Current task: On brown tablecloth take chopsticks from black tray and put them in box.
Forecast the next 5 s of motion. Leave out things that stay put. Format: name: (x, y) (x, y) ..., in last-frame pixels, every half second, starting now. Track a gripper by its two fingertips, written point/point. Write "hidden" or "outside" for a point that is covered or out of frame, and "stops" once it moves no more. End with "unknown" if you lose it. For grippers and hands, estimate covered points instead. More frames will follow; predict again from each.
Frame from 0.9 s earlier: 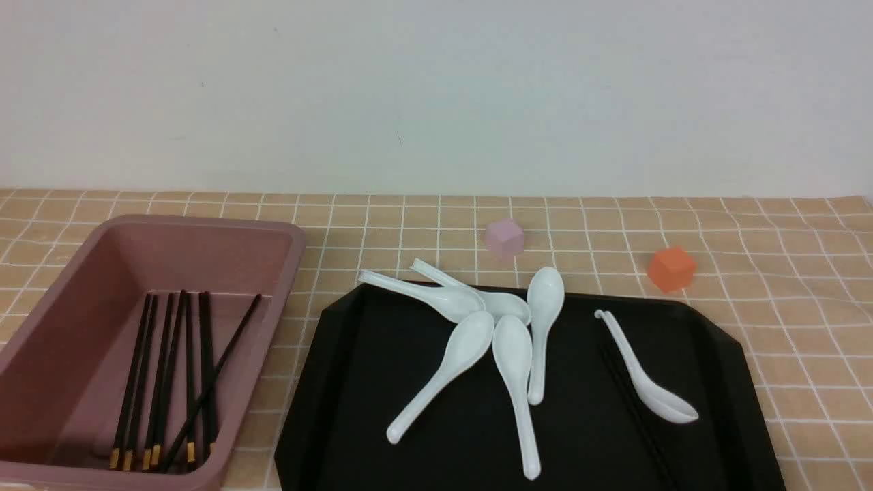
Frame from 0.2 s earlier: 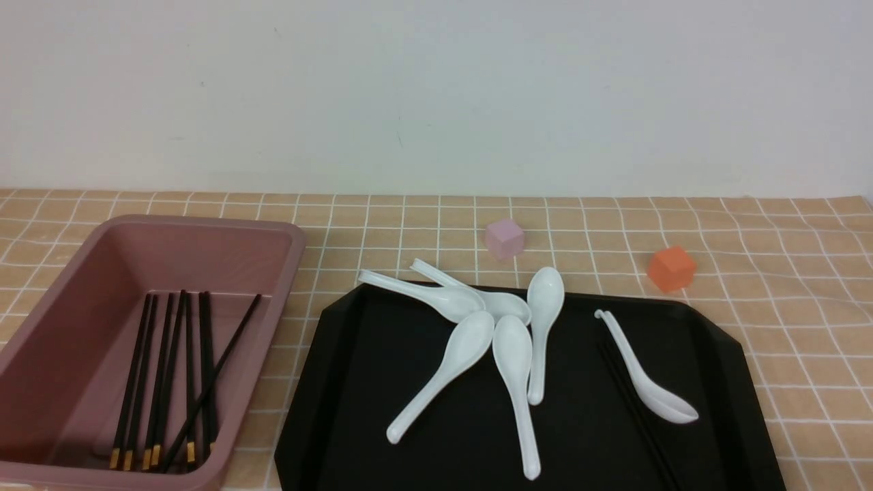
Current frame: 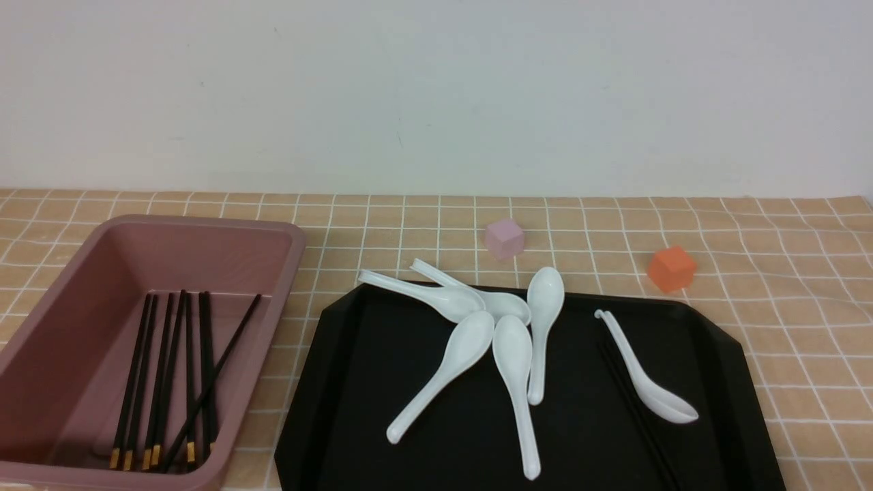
black chopsticks with gold ends: (641, 421) (641, 421) (641, 421) (641, 421) (641, 421) (641, 421) (641, 421) (633, 431) (578, 309) (241, 251) (163, 316)
robot's right gripper: outside outside outside outside outside outside/(702, 486) outside outside (639, 410)/(656, 409) (252, 317)/(270, 315) (147, 360)/(169, 355)

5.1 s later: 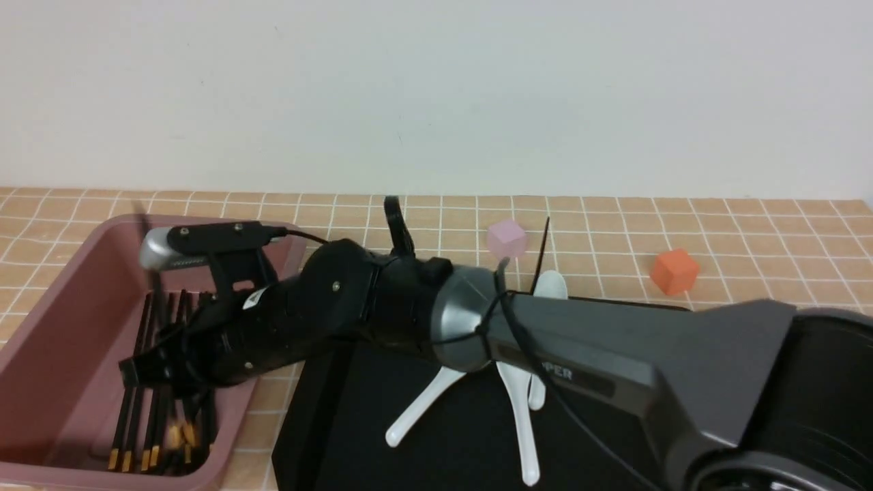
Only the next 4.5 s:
black chopsticks with gold ends: (164, 334) (184, 381) stops
robot's right gripper: (146, 372)/(177, 364) (187, 354)/(195, 350) (541, 254)/(541, 254) (797, 409)/(798, 408) (782, 460)/(783, 458) (781, 460)/(783, 458) (871, 470)/outside outside stops

